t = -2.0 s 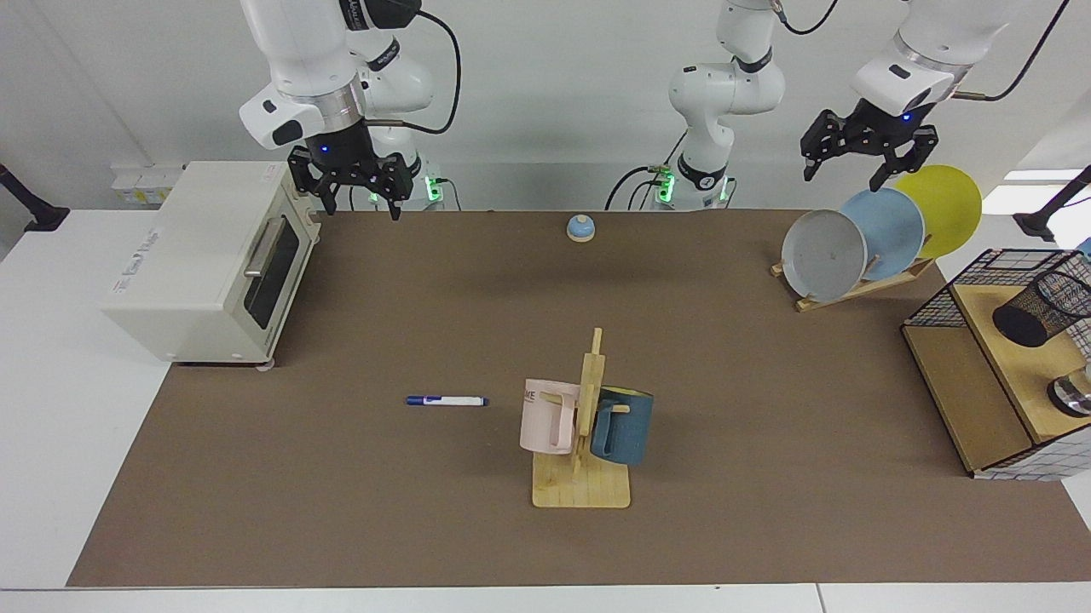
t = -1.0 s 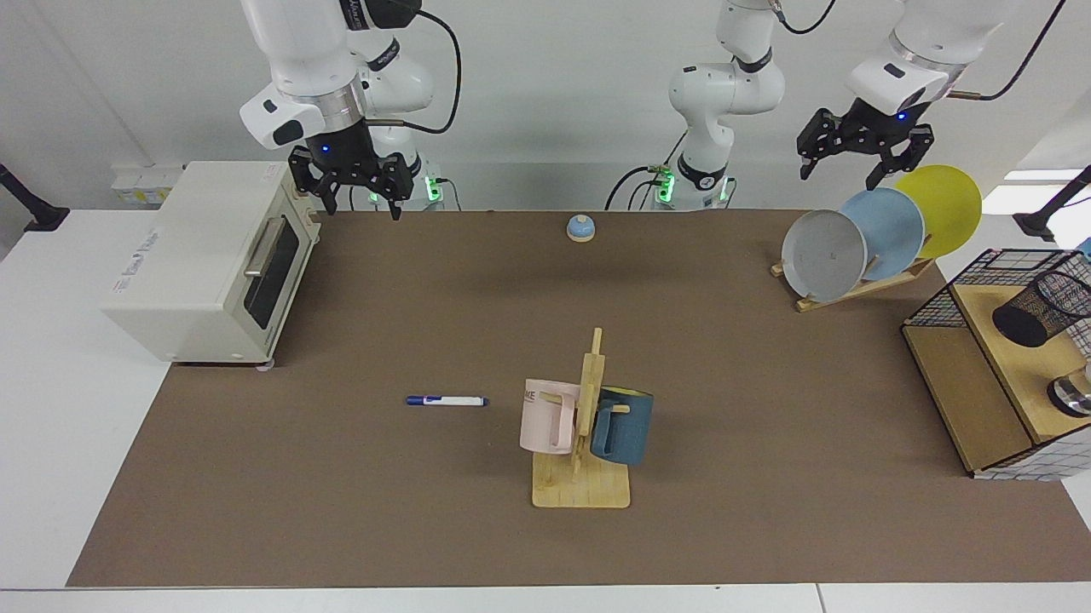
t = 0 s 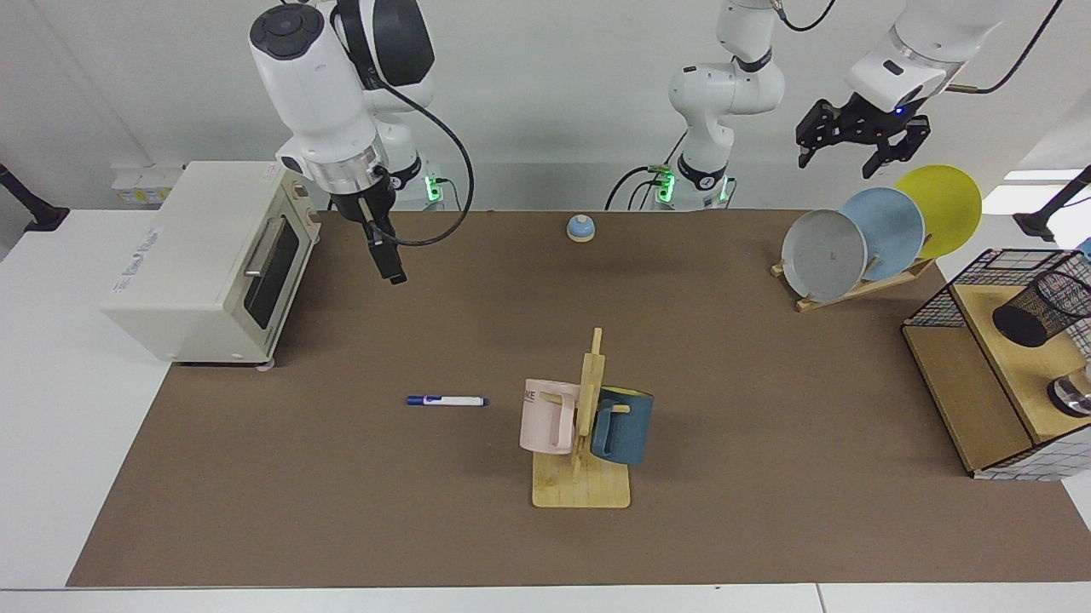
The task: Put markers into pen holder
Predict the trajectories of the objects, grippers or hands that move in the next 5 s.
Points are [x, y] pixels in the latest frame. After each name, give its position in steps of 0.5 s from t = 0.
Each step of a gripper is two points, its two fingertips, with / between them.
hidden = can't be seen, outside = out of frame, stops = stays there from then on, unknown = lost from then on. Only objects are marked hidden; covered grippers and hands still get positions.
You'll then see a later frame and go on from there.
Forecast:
blue and white marker: [447, 400] [447, 400] [447, 400] [447, 400] [447, 400] [447, 400] [446, 398] [444, 394] [440, 386] [426, 305] [481, 228]
robot's right gripper: [391, 239]/[401, 282] [425, 275]/[429, 320] [432, 338]/[433, 384] [433, 358]/[434, 401] [431, 377]/[431, 419] [435, 378]/[435, 420] [435, 389]/[436, 414] [435, 398]/[435, 405] [425, 380]/[425, 387] [411, 295]/[412, 303] [468, 231]/[469, 238]

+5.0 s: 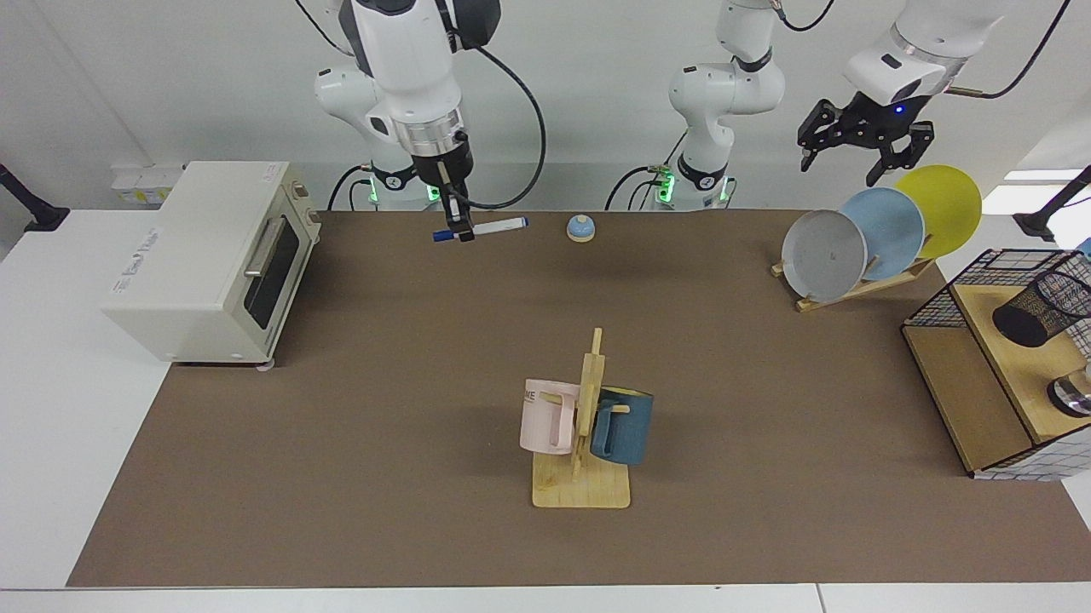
blue and white marker: [481, 228] [519, 213] [574, 195] [590, 202] [604, 208] [610, 212] [609, 214] [608, 215] [608, 216] [615, 220] [633, 223]
robot's left gripper: [806, 169]/[867, 181] [775, 162]/[832, 189] [737, 163]/[780, 202] [687, 167]/[717, 203] [638, 191]/[659, 224] [623, 203]/[639, 231] [619, 207]/[631, 231] [619, 215]/[623, 223] [622, 214]/[626, 222] [643, 217]/[649, 225] [656, 216]/[661, 224]
robot's right gripper: [465, 232]/[466, 239] [533, 202]/[535, 208] [562, 195]/[564, 201] [577, 206]/[578, 212] [592, 213]/[594, 219] [595, 216]/[597, 222] [593, 217]/[595, 223] [591, 220]/[593, 226] [594, 219]/[597, 226] [544, 198]/[565, 232] [409, 181]/[454, 204]

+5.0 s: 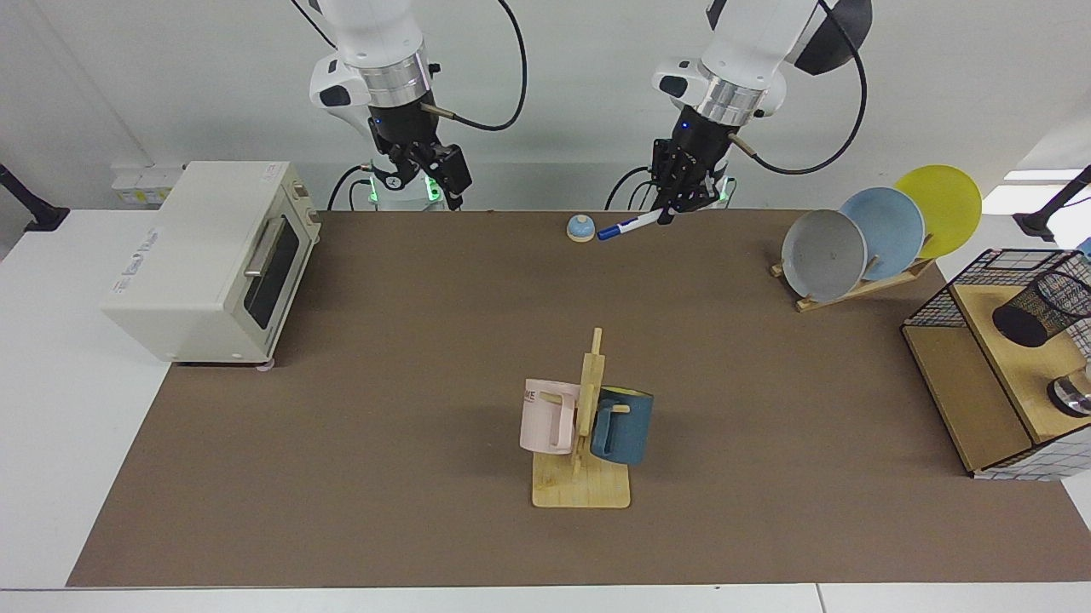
blue and white marker: [634, 223] [654, 219] [679, 216] [684, 218] [714, 216] [866, 206] [911, 199] [1004, 180] [1042, 177] hidden hidden
robot's left gripper: [656, 216]/[662, 223] [677, 211]/[683, 219] [701, 206]/[708, 214] [723, 204]/[730, 211] [769, 196]/[778, 202] [888, 184]/[898, 190] [989, 159]/[999, 165] [1043, 148]/[1053, 155] outside outside outside
robot's right gripper: [407, 181]/[452, 203] [367, 180]/[428, 181] [349, 181]/[412, 181] [348, 180]/[410, 183] [340, 180]/[402, 184] [321, 176]/[381, 182] [318, 162]/[379, 168] stops

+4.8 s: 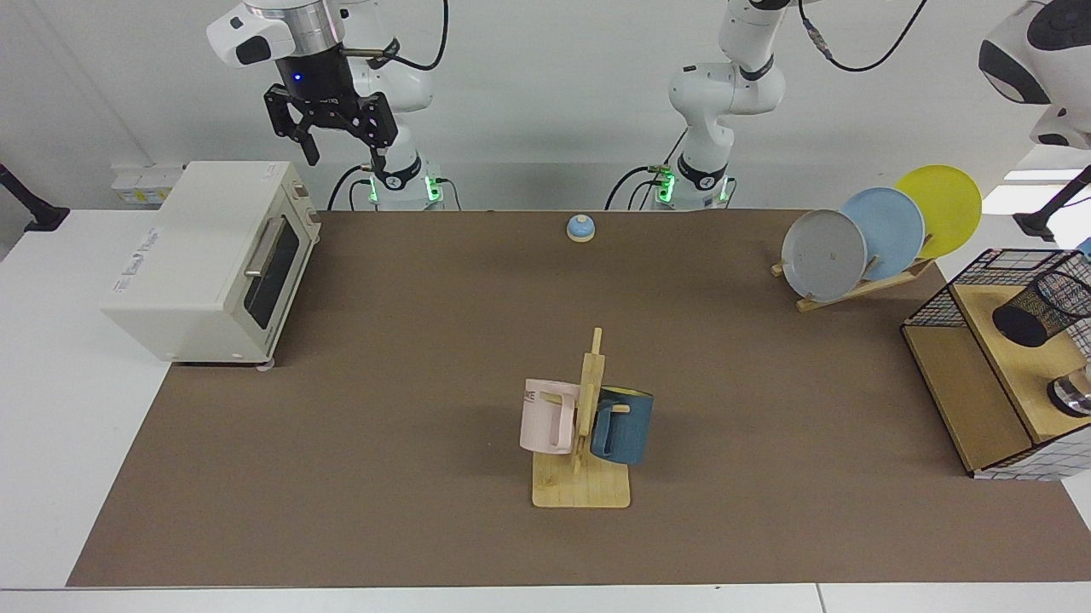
blue and white marker: hidden [1089, 271] [1084, 279] [1073, 287] [1063, 296] [1059, 302] [1059, 304] [1062, 305] stops
robot's left gripper: outside outside outside outside outside [1084, 285]/[1088, 294] [1081, 284]/[1086, 293] [1079, 281]/[1088, 294] [1081, 280]/[1089, 295] outside [1083, 243]/outside

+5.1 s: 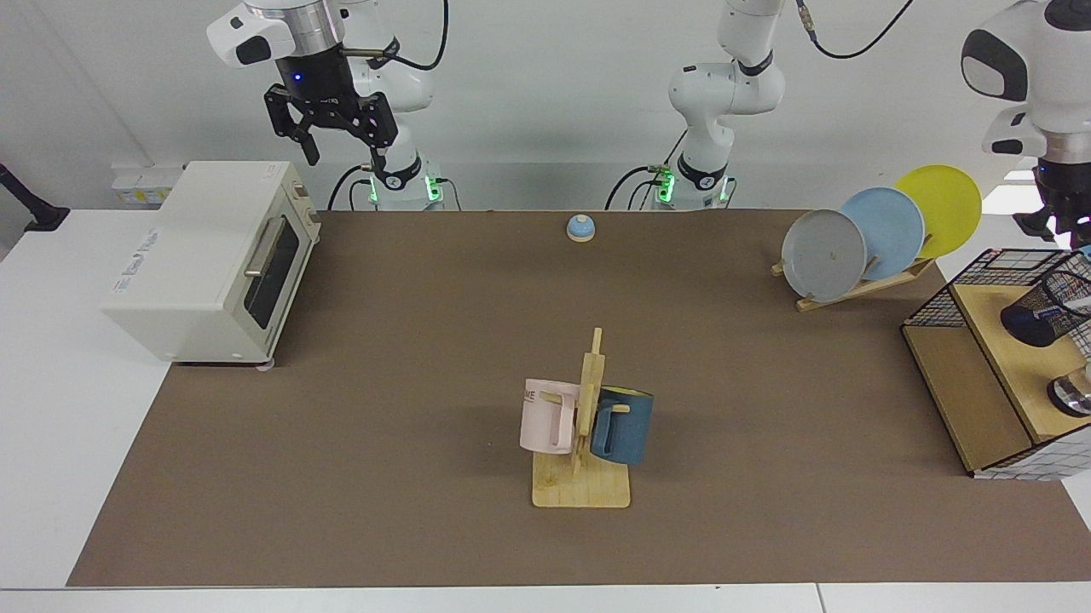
robot's left gripper: [1062, 228]/[1078, 241] [919, 216]/[941, 226] [804, 203]/[869, 214] [801, 188]/[864, 202] [811, 190]/[875, 201] stops
robot's right gripper: [318, 162]/[380, 168] [318, 162]/[380, 168] [318, 162]/[380, 168] [318, 162]/[380, 168] [318, 162]/[380, 168] [318, 162]/[380, 168] [318, 162]/[380, 168] [318, 162]/[380, 168] [318, 162]/[380, 168] [310, 156]/[371, 164] [302, 185]/[362, 193]

